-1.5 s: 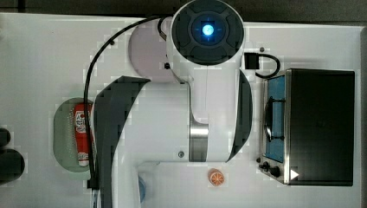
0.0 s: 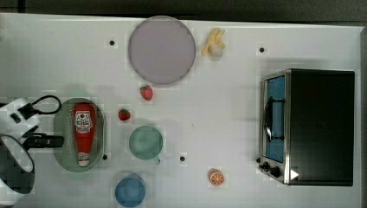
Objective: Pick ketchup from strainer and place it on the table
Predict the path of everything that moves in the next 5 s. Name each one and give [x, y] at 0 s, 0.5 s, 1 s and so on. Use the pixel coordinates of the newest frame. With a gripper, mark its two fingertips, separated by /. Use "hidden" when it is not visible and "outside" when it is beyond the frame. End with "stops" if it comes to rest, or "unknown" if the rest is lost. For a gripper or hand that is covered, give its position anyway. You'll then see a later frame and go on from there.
red ketchup bottle: [84, 132] [84, 132] [84, 132] [84, 132] [76, 133] [61, 132] [56, 107] [121, 81] [191, 75] [206, 90] hidden
gripper: [57, 140]/[23, 137] [61, 143]/[31, 144] [82, 140]/[56, 140] [92, 133]/[69, 131] [89, 133]/[72, 131] [63, 134]/[44, 128] [54, 113]/[31, 105] [125, 81]/[105, 71] [208, 79]/[190, 68] [214, 89]/[197, 80] [194, 102]/[178, 94]

